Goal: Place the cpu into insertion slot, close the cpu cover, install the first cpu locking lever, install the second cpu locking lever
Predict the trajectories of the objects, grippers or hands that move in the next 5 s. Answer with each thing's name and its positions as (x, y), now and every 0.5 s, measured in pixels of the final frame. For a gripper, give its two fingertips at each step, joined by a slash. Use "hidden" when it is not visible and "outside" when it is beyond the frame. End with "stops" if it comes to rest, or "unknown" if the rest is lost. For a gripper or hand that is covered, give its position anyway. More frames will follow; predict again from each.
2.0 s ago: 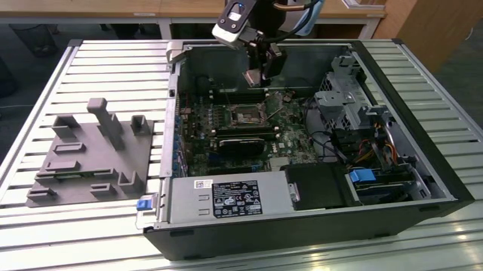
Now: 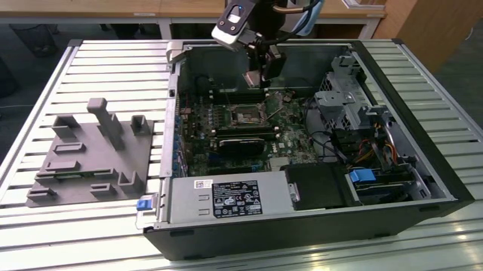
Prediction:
silver CPU chip: (252, 79) (252, 80) (252, 81) (252, 83) (251, 85) (250, 87) (250, 88) stops
gripper: (263, 95)/(254, 81) (263, 96)/(254, 82) (263, 97)/(254, 83) (262, 99)/(254, 84) (261, 101)/(254, 87) (260, 103)/(255, 89) (260, 104)/(255, 89) stops

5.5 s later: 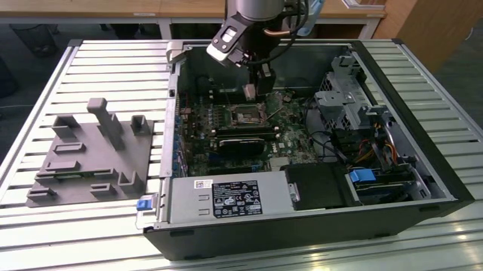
silver CPU chip: (250, 92) (249, 94) (248, 95) (247, 97) (246, 99) (245, 100) (245, 101) stops
gripper: (259, 108)/(254, 93) (259, 110)/(255, 96) (257, 112)/(253, 98) (255, 114)/(251, 100) (255, 115)/(251, 101) (254, 117)/(250, 102) stops

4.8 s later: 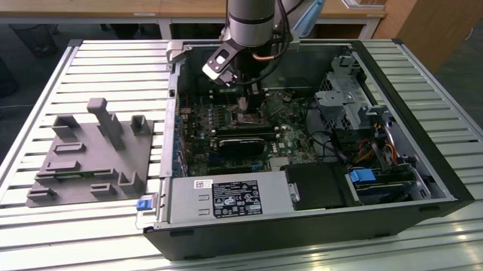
gripper: (251, 119)/(248, 105) (251, 119)/(248, 105) (251, 120)/(248, 106) (251, 122)/(248, 108) (250, 124)/(248, 110) (250, 125)/(248, 112) stops

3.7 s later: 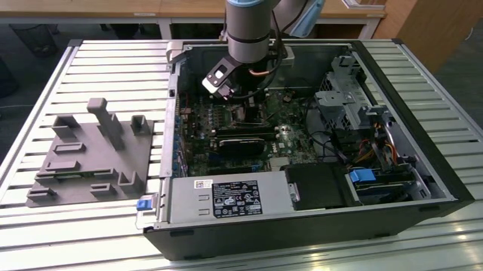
gripper: (249, 127)/(247, 114) (249, 127)/(247, 114) (249, 128)/(247, 114) (249, 128)/(247, 115) (249, 128)/(247, 115) (249, 129)/(247, 113) (249, 129)/(247, 113) (249, 127)/(247, 111) (249, 123)/(248, 113) (249, 119)/(248, 116) (249, 117)/(249, 117)

